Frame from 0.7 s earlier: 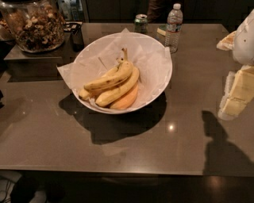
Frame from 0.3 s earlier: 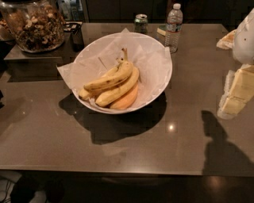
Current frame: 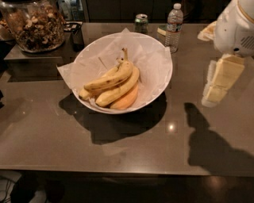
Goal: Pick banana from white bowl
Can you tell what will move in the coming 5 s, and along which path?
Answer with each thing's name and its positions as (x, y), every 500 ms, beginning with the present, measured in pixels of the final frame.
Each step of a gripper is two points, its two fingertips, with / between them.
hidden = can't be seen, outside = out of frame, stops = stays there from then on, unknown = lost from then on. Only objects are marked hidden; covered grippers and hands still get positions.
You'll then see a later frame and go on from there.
robot gripper with yellow fingers: (199, 37)/(208, 105) (157, 27)/(176, 87) (142, 24)/(163, 81) (136, 27)/(155, 82) (119, 34)/(138, 84) (112, 40)/(132, 86) (107, 44)/(127, 88) (100, 49)/(121, 91) (99, 57)/(117, 93) (99, 68)/(113, 94) (100, 72)/(108, 90)

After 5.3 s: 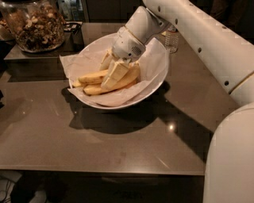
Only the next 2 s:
brown-spotted yellow banana: (106, 75) (108, 74) (110, 73) (114, 78) (116, 84)
robot gripper with yellow fingers: (100, 73)/(105, 87) (103, 72)/(108, 86) (106, 71)/(111, 85) (113, 73)/(114, 90) (117, 78)/(115, 99)

